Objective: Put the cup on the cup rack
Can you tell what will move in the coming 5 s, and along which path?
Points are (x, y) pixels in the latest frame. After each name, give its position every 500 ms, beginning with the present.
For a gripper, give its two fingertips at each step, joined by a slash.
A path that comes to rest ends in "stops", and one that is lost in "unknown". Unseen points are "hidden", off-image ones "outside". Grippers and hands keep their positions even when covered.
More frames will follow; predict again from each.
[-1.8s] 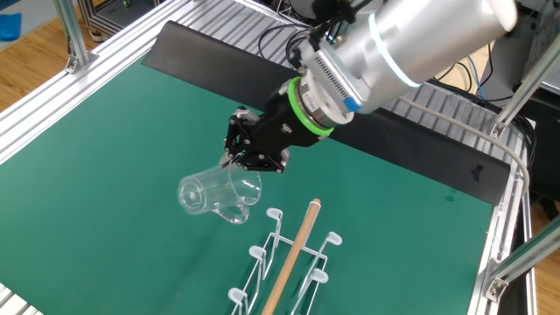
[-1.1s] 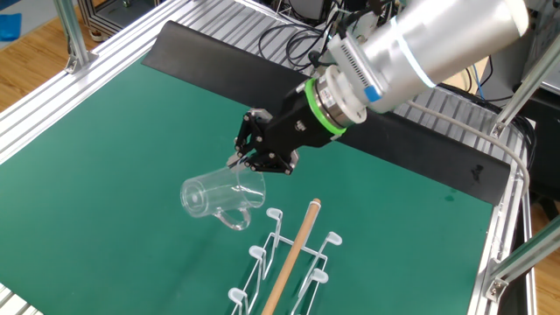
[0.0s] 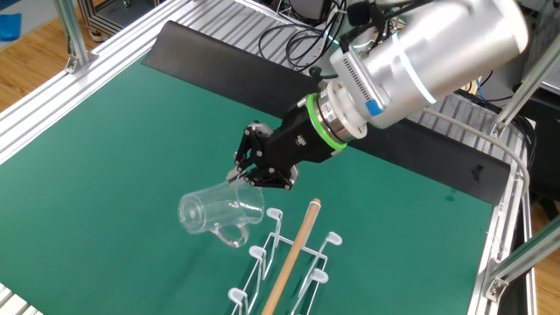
clear glass mug: (222, 208) (222, 214) (224, 217) (228, 219) (230, 221) (230, 223) (232, 229) (234, 232) stops
gripper: (232, 181)/(231, 179) (233, 187)/(232, 186) (236, 188)/(235, 187) (242, 190)/(241, 189) (244, 191)/(243, 189) (245, 193)/(244, 191) (247, 199)/(246, 197) (250, 201)/(249, 199) (250, 203)/(249, 201) stops

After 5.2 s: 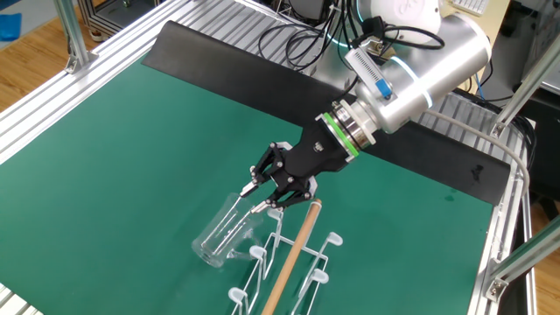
gripper: (252, 210)/(247, 201) (250, 207)/(245, 201) (249, 202)/(249, 202) (258, 201)/(258, 201) (262, 193)/(262, 193) (264, 183)/(264, 183) (256, 180)/(256, 180) (254, 186)/(248, 181) (253, 200)/(233, 185) (260, 214)/(218, 182) (256, 220)/(212, 189)

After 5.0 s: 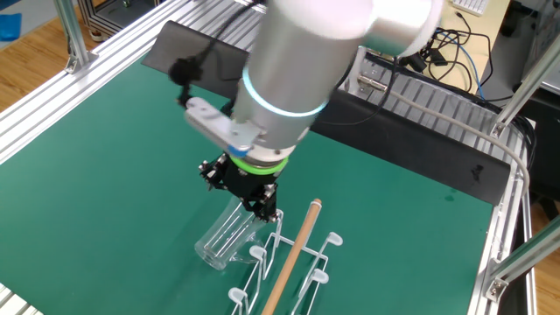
gripper: (256, 220)/(212, 189) (255, 227)/(213, 195) (251, 233)/(210, 202) (251, 240)/(211, 209) (249, 242)/(211, 212) stops

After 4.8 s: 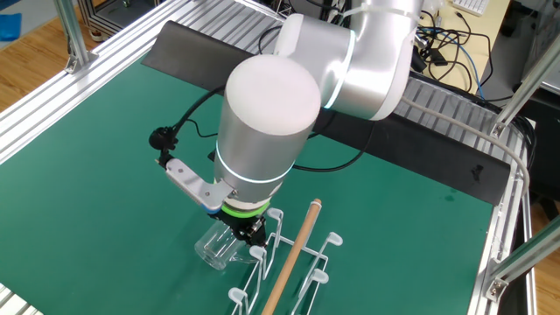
gripper: (249, 245)/(211, 213) (248, 244)/(210, 213) (244, 244)/(206, 214) (245, 244)/(209, 214) (245, 250)/(209, 221) (241, 247)/(211, 223) (240, 242)/(213, 221) (241, 236)/(214, 214) stops

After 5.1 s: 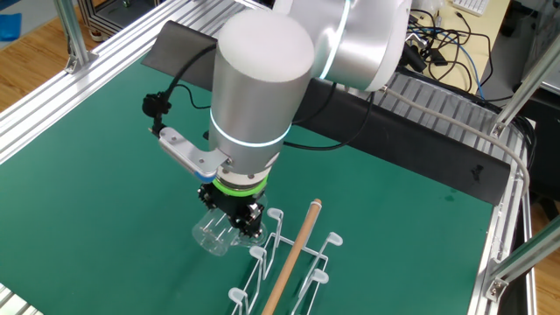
clear glass mug: (230, 222) (227, 222) (226, 222) (225, 224) (225, 225) (222, 225) (219, 225) (216, 225) (198, 221) (183, 218) (184, 214)
gripper: (241, 234)/(212, 212) (238, 233)/(209, 211) (238, 233)/(209, 211) (236, 236)/(209, 213) (234, 238)/(211, 211) (233, 239)/(213, 209) (233, 238)/(212, 209) (215, 240)/(191, 211) (201, 236)/(179, 207) (183, 235)/(166, 202) (183, 231)/(174, 196)

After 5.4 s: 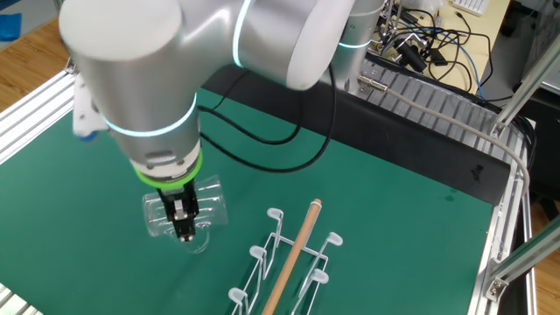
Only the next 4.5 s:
clear glass mug: (185, 210) (195, 206) (203, 203) (213, 200) (220, 198) (231, 194) (233, 200) (234, 199) (237, 201) (239, 202)
gripper: (187, 231)/(182, 194) (192, 225)/(190, 190) (205, 225)/(201, 189) (210, 222)/(205, 187) (216, 220)/(214, 185) (226, 216)/(223, 182) (228, 220)/(227, 187) (227, 222)/(229, 189) (229, 226)/(231, 193) (231, 223)/(235, 191)

